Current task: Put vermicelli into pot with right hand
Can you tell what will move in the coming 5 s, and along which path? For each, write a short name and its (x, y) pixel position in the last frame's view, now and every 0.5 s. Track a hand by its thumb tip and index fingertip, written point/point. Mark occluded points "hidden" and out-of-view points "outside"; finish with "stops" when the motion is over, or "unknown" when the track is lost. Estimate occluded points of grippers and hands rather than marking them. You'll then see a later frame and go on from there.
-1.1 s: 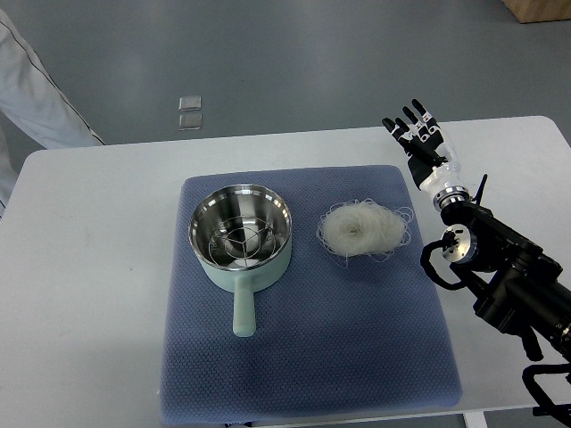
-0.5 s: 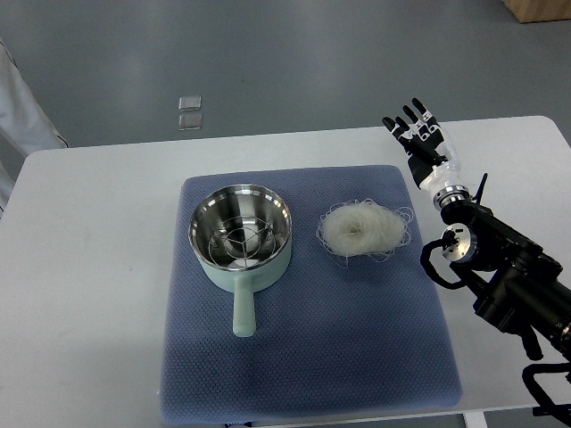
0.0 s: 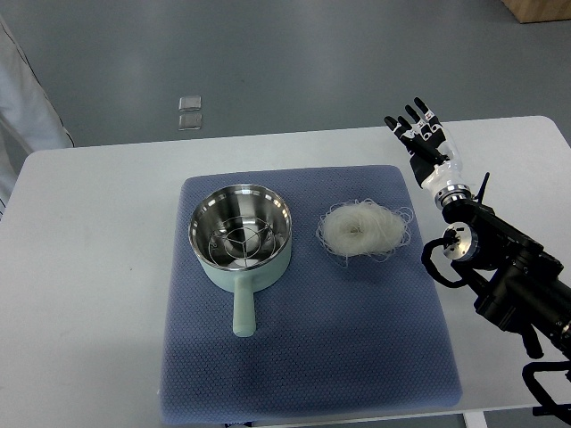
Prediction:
white vermicelli bundle: (363, 229) (363, 229) (363, 229) (363, 229) (363, 229) (362, 230) (360, 229) (351, 190) (342, 151) (301, 131) (233, 194)
right robot hand: (386, 119)/(417, 99) (389, 105)/(420, 76) (382, 134)/(382, 76) (382, 193)/(347, 132) (391, 250)/(333, 208) (384, 254)/(329, 213) (377, 248)/(341, 210) (366, 206)/(334, 170) (356, 164)/(328, 130) (317, 144)/(288, 109) (250, 203)/(215, 171)

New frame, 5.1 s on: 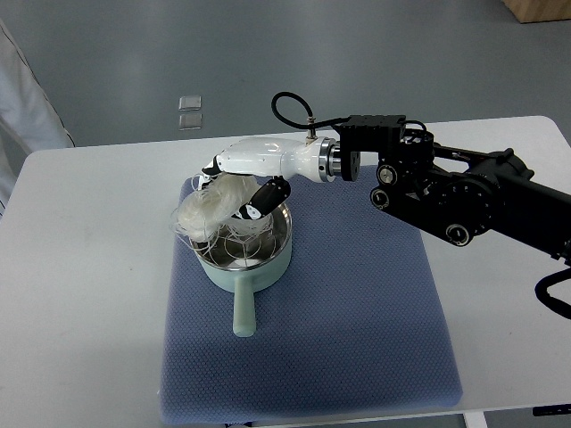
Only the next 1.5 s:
white vermicelli bundle: (219, 207) (239, 227) (241, 229) (243, 230)
right robot hand: (236, 215)/(200, 184) (256, 230)/(206, 186) (286, 163)/(266, 111) (316, 95)/(327, 36)

